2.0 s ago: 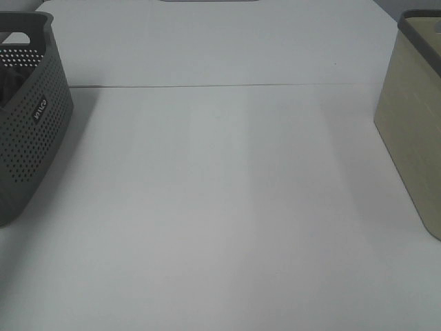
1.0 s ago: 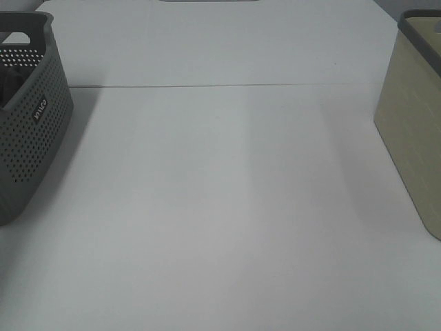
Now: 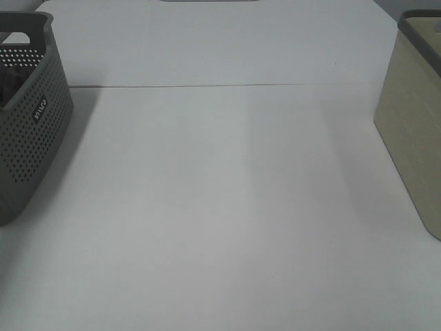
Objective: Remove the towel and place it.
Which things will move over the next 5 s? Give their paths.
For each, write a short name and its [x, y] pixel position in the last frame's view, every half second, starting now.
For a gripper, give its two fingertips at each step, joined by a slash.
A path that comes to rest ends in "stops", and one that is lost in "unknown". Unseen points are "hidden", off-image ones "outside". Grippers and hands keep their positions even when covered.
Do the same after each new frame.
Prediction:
dark grey towel: [12, 83] [11, 77] [10, 71] [35, 58] [77, 51] [128, 57] [137, 59] [149, 65] [150, 63] [157, 63] [173, 83]
right gripper: outside outside outside outside outside [353, 93]/[397, 57] [259, 100]/[292, 66] [203, 117]/[230, 90] [214, 120]/[230, 109] [225, 115]/[233, 111] [261, 125]/[264, 120]

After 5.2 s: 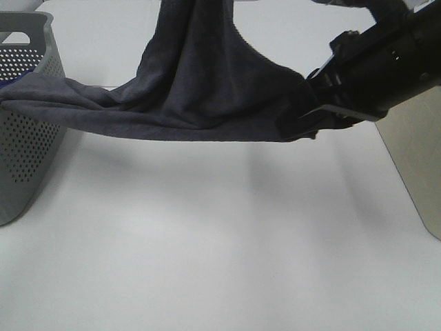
dark grey towel: [181, 92] [220, 73] [260, 87] [259, 81] [220, 76] [214, 65] [221, 59] [230, 56] [235, 55] [232, 60] [229, 66]

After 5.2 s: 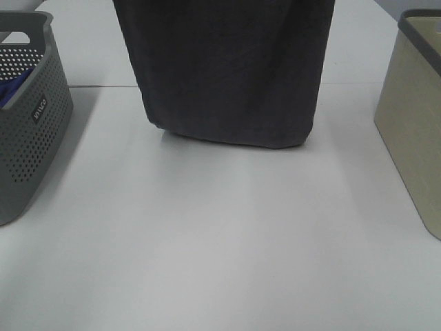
dark grey towel: [227, 68] [230, 72] [232, 76] [236, 78] [235, 71] [231, 58] [235, 48] [233, 52] [225, 56] [219, 59] [209, 67]

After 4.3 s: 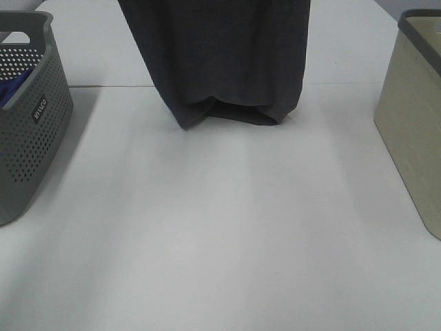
dark grey towel: [223, 57] [213, 64] [202, 72] [213, 97] [227, 181] [232, 224] [237, 238] stops
left gripper: outside outside outside [32, 76]/[41, 69] [50, 200]/[62, 191] [56, 274]/[69, 265] outside outside outside outside outside

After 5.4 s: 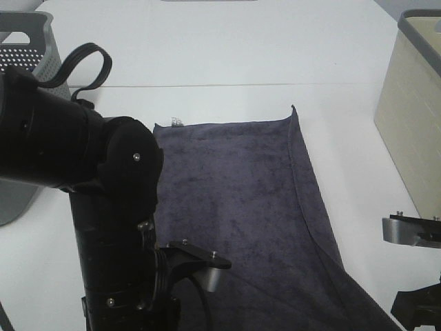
left gripper: outside outside outside outside [77, 176]/[116, 185] [105, 140]/[141, 145] [127, 132]/[159, 134] [131, 137]/[160, 135] [134, 133]/[167, 129] [136, 132]/[169, 128] [147, 132]/[180, 126]
right gripper: outside outside [404, 297]/[440, 291] [376, 230]/[418, 224] [347, 164]/[391, 157] [309, 114]/[346, 109] [293, 108]/[326, 106] [287, 117]/[317, 117] [281, 117]/[310, 119] [284, 126]/[313, 125] [282, 126]/[310, 126]

